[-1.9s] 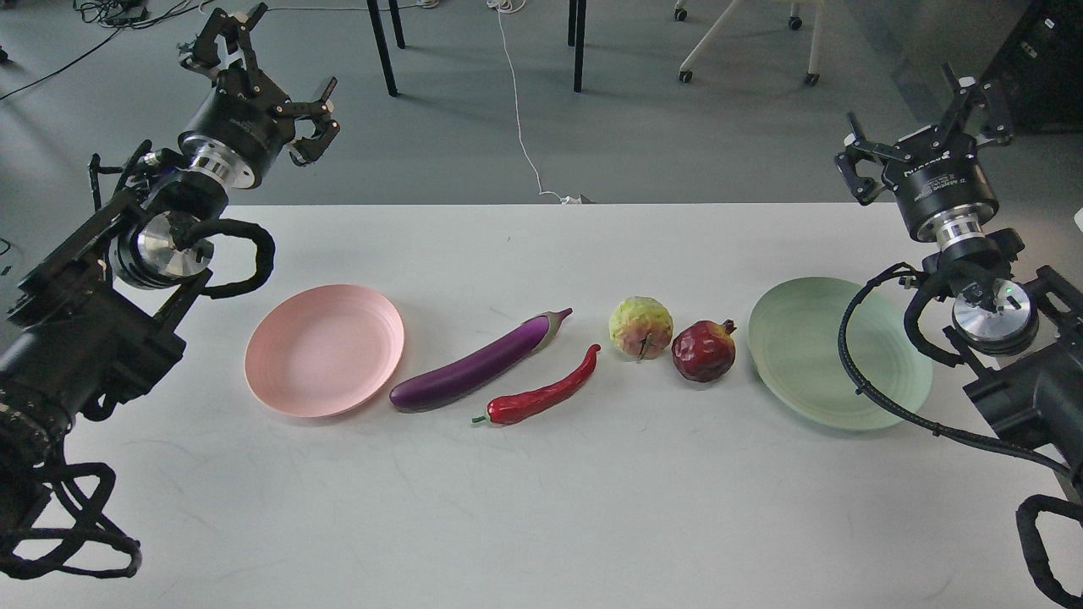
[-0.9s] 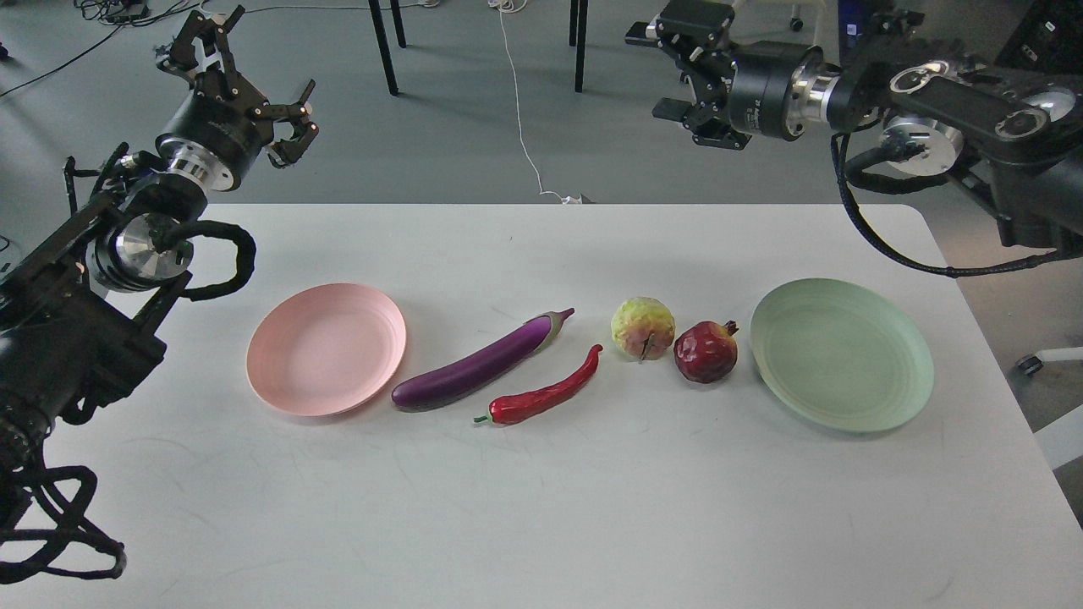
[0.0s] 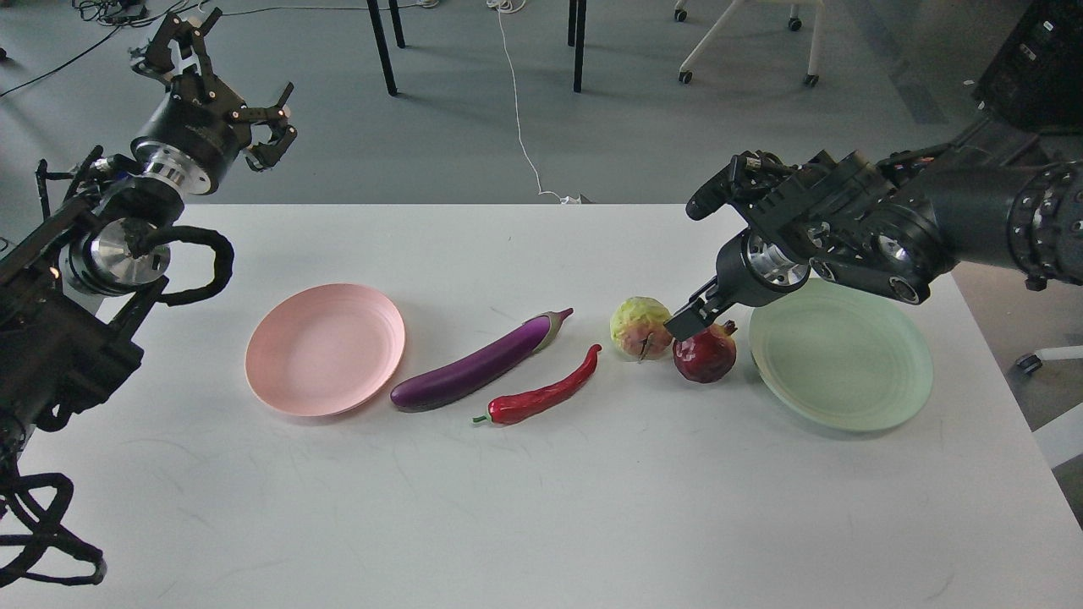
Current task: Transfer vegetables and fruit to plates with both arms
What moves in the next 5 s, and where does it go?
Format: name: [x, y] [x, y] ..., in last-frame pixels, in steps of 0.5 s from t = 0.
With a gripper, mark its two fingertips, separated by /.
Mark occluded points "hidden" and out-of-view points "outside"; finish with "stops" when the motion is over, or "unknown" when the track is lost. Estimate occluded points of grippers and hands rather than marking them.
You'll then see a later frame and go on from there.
dark red pomegranate: [704, 352] [703, 354] [728, 336] [819, 333] [863, 353] [868, 346] [865, 348] stops
yellow-green round fruit: [641, 328] [641, 328] [641, 328] [641, 328] [641, 328] [641, 328] [641, 328] [641, 328] [643, 327] [731, 287] [791, 324]
robot's left gripper: [220, 16]/[289, 82] [208, 13]/[279, 80] [194, 9]/[266, 77] [187, 5]/[259, 74] [182, 4]/[255, 74] [179, 3]/[252, 72] [173, 5]/[246, 75] [175, 10]/[247, 79] stops
robot's right gripper: [673, 331]/[718, 291] [678, 360]/[720, 325] [690, 352]/[718, 327] [816, 326]/[848, 297] [834, 371]/[882, 333] [759, 298]/[809, 262] [603, 314]/[651, 282] [612, 324]/[659, 289] [632, 337]/[659, 317] [726, 297]/[756, 279] [782, 333]/[835, 305]

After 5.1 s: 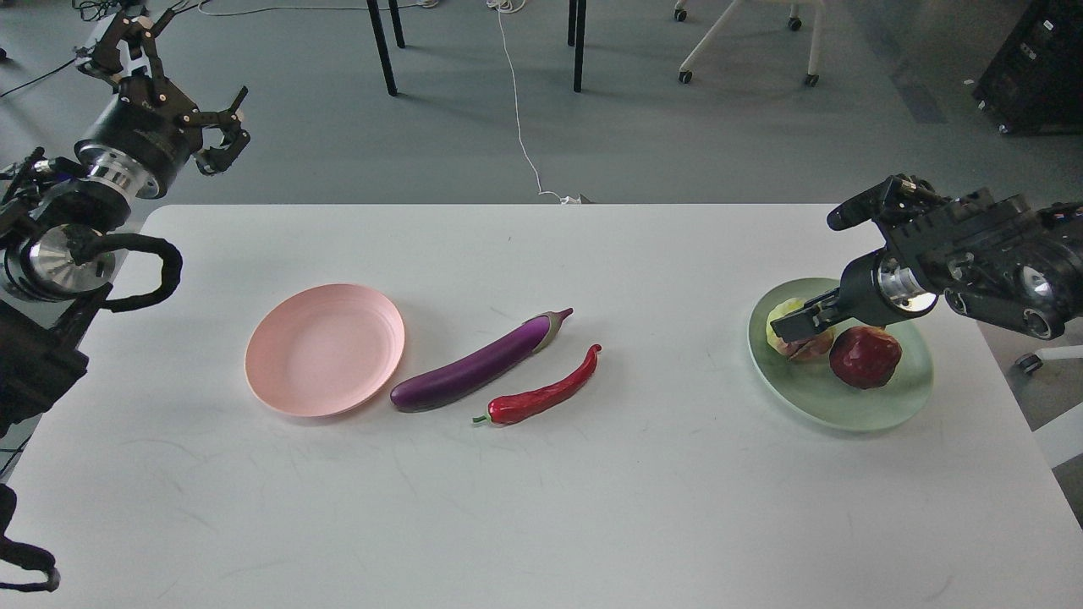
purple eggplant: [481, 364] [481, 364] [481, 364] [481, 364] [481, 364] [484, 361] [430, 301] [315, 349] stops
red chili pepper: [541, 394] [541, 394] [541, 394] [541, 394] [541, 394] [541, 394] [541, 394] [541, 394] [541, 394] [541, 394] [500, 371]
robot's left gripper: [171, 16]/[242, 85] outside/[292, 77] [465, 188]/[423, 203] [522, 330]/[486, 296] [509, 373]/[487, 346] [497, 370]/[493, 366] [417, 292]/[411, 288] [339, 352]/[301, 331] [427, 287]/[388, 257] [557, 405]/[536, 370] [535, 418]/[520, 396]
robot's right gripper: [777, 331]/[830, 303] [726, 166]/[780, 167] [762, 42]/[761, 106] [878, 89]/[810, 153] [880, 100]/[809, 162] [877, 96]/[806, 158] [875, 82]/[804, 146] [866, 87]/[797, 150] [916, 111]/[842, 170] [944, 123]/[868, 180] [933, 120]/[857, 178]

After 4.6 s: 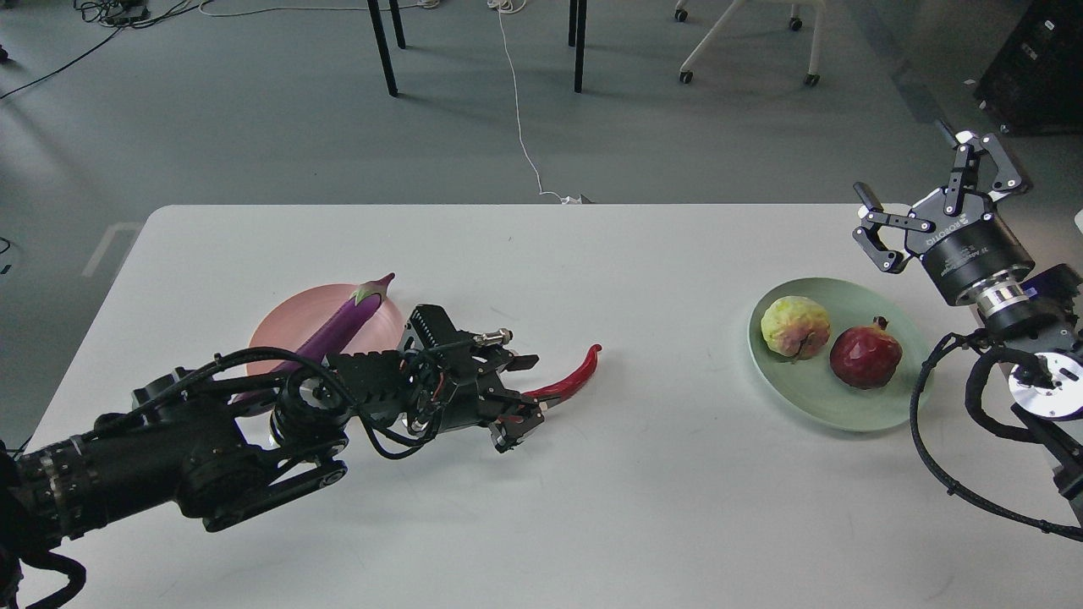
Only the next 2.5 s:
red chili pepper: [541, 394] [483, 362] [424, 329] [367, 346] [356, 367] [354, 367]
robot's left gripper: [552, 405]/[533, 375] [532, 415]/[524, 403] [485, 361]/[481, 355] [359, 383]/[339, 357] [362, 381]/[320, 337] [371, 81]/[362, 139]
robot's right gripper: [937, 123]/[861, 180] [933, 120]/[857, 178] [937, 117]/[861, 175] [922, 118]/[848, 176] [930, 114]/[854, 172] [1007, 57]/[912, 112]

